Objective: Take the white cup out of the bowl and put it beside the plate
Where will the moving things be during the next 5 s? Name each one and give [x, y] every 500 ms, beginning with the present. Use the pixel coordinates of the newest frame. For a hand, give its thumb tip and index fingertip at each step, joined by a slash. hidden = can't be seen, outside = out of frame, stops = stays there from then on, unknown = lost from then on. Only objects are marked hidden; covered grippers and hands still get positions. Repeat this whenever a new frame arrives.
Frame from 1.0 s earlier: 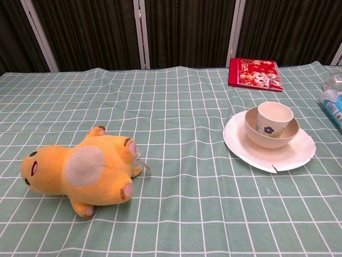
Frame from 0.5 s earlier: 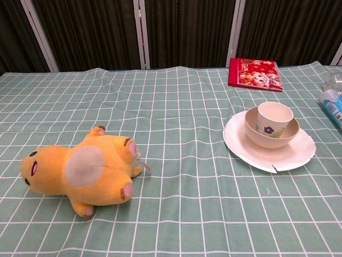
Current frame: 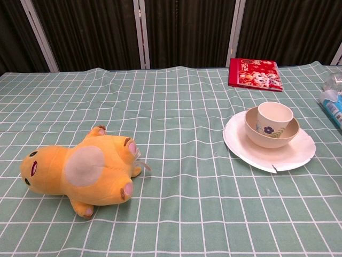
white cup with flower print: [273, 121] [273, 121] [273, 121] [273, 121] [273, 121] [271, 111] [286, 94] [336, 99] [325, 122] [329, 125] [335, 131]
black and silver robot hand: outside [315, 118]/[302, 93] [284, 122]/[277, 105] [285, 123]/[279, 111] [284, 126]/[281, 117] [278, 124]/[278, 119] [296, 104]/[296, 99] [341, 111]/[341, 103] [337, 132]/[339, 126] [340, 134]/[340, 129] [341, 137]/[340, 124]

